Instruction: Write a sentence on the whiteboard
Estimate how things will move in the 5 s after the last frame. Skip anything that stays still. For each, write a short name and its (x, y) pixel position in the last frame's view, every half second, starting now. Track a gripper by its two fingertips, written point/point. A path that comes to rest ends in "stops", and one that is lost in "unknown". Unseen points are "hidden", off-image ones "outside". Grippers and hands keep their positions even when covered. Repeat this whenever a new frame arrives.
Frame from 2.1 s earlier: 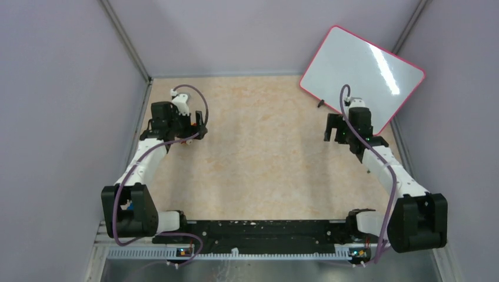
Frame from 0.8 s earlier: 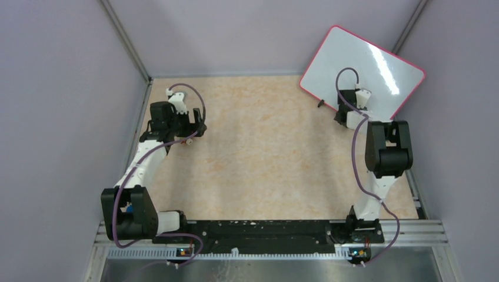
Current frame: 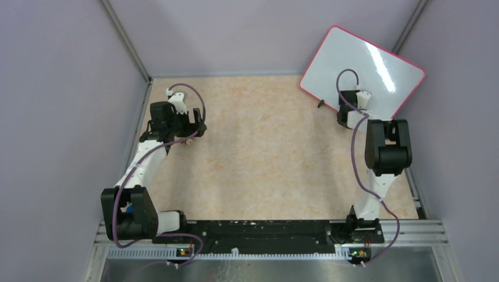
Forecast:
red-framed whiteboard: (360, 79) (352, 83) (332, 86) (301, 102) (271, 117) (255, 132) (250, 144) (244, 154) stops
robot's left gripper: (186, 126)/(206, 126) (186, 126)/(206, 126) (186, 126)/(206, 127) (187, 128)/(206, 128) (181, 122)/(201, 121) (172, 101)/(194, 101) (173, 103)/(195, 103) (173, 101)/(195, 101) (179, 101)/(200, 103) stops
robot's right gripper: (347, 123)/(349, 124) (343, 128)/(345, 128) (329, 131)/(331, 132) (311, 141)/(313, 141) (292, 153)/(294, 152) (283, 167)/(284, 166) (284, 173)/(285, 172) (283, 181)/(286, 179) (276, 189)/(286, 177) (310, 154)/(322, 149) (359, 150)/(370, 154)

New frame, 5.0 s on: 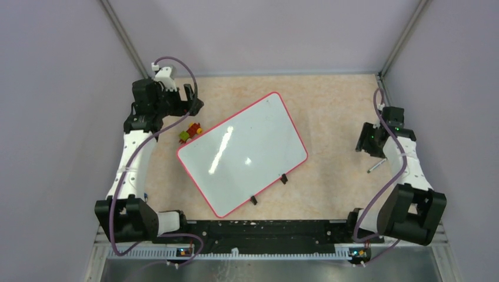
white marker pen: (379, 164) (378, 162) (375, 159) (367, 153) (335, 142) (301, 134) (288, 151) (284, 153) (283, 155) stops
green marker cap: hidden hidden hidden hidden hidden (291, 122) (276, 143) (271, 146) (269, 150) stops
robot's left gripper: (182, 101)/(202, 102) (182, 100)/(202, 101) (183, 99)/(203, 101) (190, 102)/(209, 106) (203, 100)/(219, 111) (242, 96)/(249, 119) (255, 128)/(257, 141) (266, 149)/(268, 155) (268, 151)/(269, 153) stops
robot's right gripper: (358, 150)/(370, 154) (372, 159)/(382, 164) (372, 160)/(376, 162) (367, 154)/(367, 154) (339, 131)/(339, 131) (300, 136)/(300, 136) (291, 153)/(291, 153) (286, 155)/(286, 155) (284, 159)/(284, 159) (283, 159)/(283, 159) (278, 157)/(284, 143)

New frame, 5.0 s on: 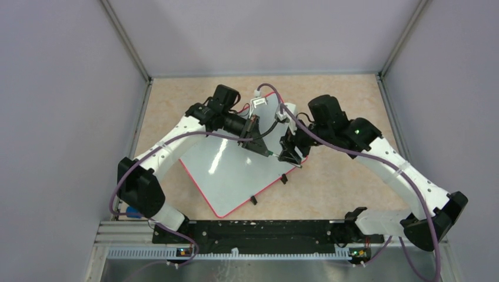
white marker pen: (283, 159) (268, 134) (268, 132) (269, 128) stops
green marker cap: (269, 153) (254, 131) (252, 130) (252, 127) stops
robot's left gripper: (268, 153)/(268, 153) (254, 132)/(254, 132) (253, 131)/(252, 132) (253, 128)/(253, 129) stops
robot's right gripper: (279, 158)/(284, 143) (282, 135)/(293, 120) (277, 139)/(278, 127) (274, 133)/(273, 128) (270, 128)/(270, 125) (267, 127)/(267, 126) stops

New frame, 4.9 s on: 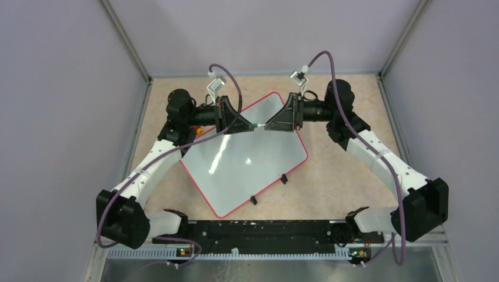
white marker pen: (270, 125) (270, 124) (270, 124) (270, 123) (270, 123) (300, 105) (343, 92) (367, 94) (371, 95) (370, 97) (359, 94)
green marker cap: (253, 125) (253, 124) (253, 124) (253, 124) (253, 124) (242, 117) hidden hidden hidden hidden (311, 175)
robot's left gripper: (253, 126)/(253, 127) (253, 125)/(253, 125) (253, 124)/(253, 125) (254, 125)/(254, 125) (254, 125)/(254, 125) (239, 116)/(239, 116) (294, 120)/(294, 121) (315, 162)/(315, 163) (313, 170)/(313, 171) (313, 168)/(311, 180) (310, 158)/(309, 179)
robot's right gripper: (265, 127)/(265, 125) (265, 126)/(265, 124) (265, 125)/(265, 124) (264, 125)/(264, 124) (266, 124)/(266, 124) (297, 107)/(298, 107) (345, 91)/(345, 91) (370, 94)/(370, 94) (369, 96)/(369, 96) (369, 97)/(369, 97) (360, 95)/(360, 95)

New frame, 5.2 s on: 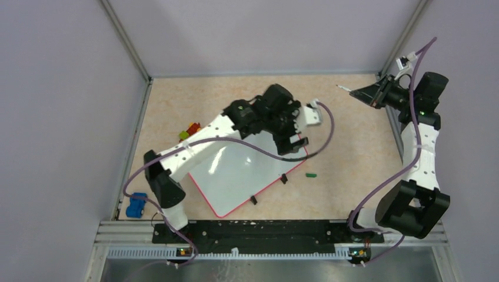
red-framed whiteboard: (244, 154) (244, 154) (244, 154) (244, 154) (247, 155) (253, 157) (253, 157) (254, 156) (256, 156) (261, 154) (261, 154)
white marker pen: (352, 92) (309, 107) (265, 132) (260, 134) (261, 137) (262, 140) (261, 142) (243, 145) (227, 148) (229, 151) (229, 152)
robot's left gripper: (292, 127)/(297, 151) (219, 106)/(234, 121) (187, 121)/(201, 128) (209, 127)/(213, 132) (231, 135)/(231, 135) (239, 133)/(240, 136) (215, 125)/(219, 130) (206, 135)/(209, 138) (214, 135)/(214, 135) (219, 134)/(219, 134) (204, 131)/(207, 133)
robot's right gripper: (350, 93)/(351, 93) (305, 105)/(305, 105) (263, 132)/(263, 131) (259, 134)/(259, 133) (262, 137)/(262, 136) (263, 141)/(263, 140) (263, 141)/(263, 141) (234, 155)/(234, 155) (226, 149)/(226, 148) (227, 152)/(227, 151) (228, 153)/(228, 152)

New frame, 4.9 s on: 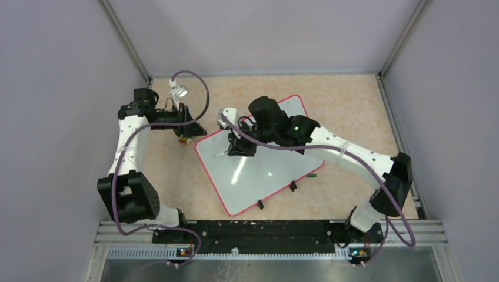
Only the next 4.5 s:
white marker pen: (229, 153) (228, 151) (226, 149) (225, 148) (224, 148) (222, 146) (222, 145) (223, 142) (220, 141) (216, 145)
robot's right gripper: (228, 153)/(228, 152) (226, 148)/(227, 147) (226, 148)/(226, 148) (224, 149)/(224, 148) (223, 149)/(223, 148) (219, 146)/(220, 145) (220, 146)/(220, 145) (221, 144)/(222, 143) (217, 141)/(218, 140) (214, 147)/(214, 146)

